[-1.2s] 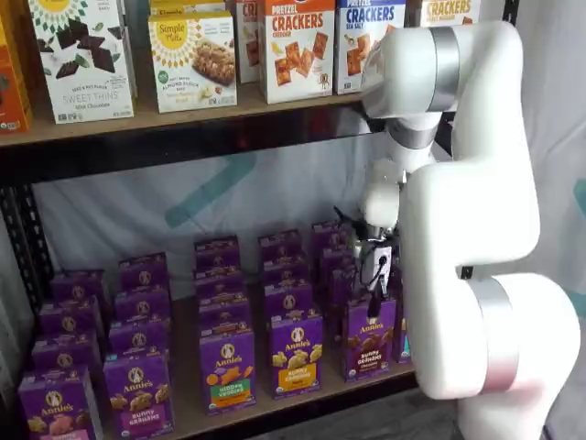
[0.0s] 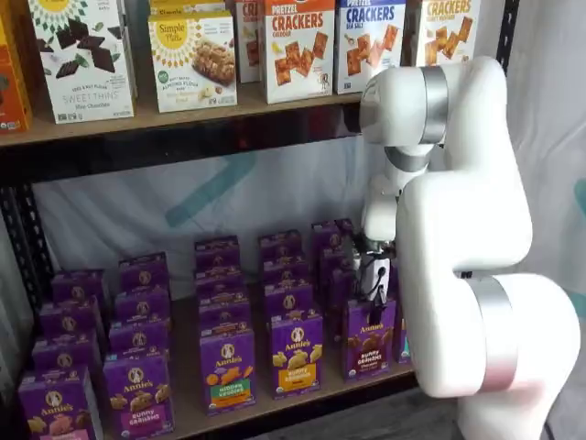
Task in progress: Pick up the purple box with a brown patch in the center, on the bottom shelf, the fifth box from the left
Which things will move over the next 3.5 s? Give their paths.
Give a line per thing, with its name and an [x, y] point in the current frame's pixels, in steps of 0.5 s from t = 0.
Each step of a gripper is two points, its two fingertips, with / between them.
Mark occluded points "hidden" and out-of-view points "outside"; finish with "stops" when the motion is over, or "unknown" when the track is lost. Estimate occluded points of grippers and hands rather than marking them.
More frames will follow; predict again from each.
gripper: [374, 324]/[359, 302] [372, 330]/[358, 307] [371, 332]/[359, 311] [368, 331]/[360, 314] [367, 330]/[361, 317] stops

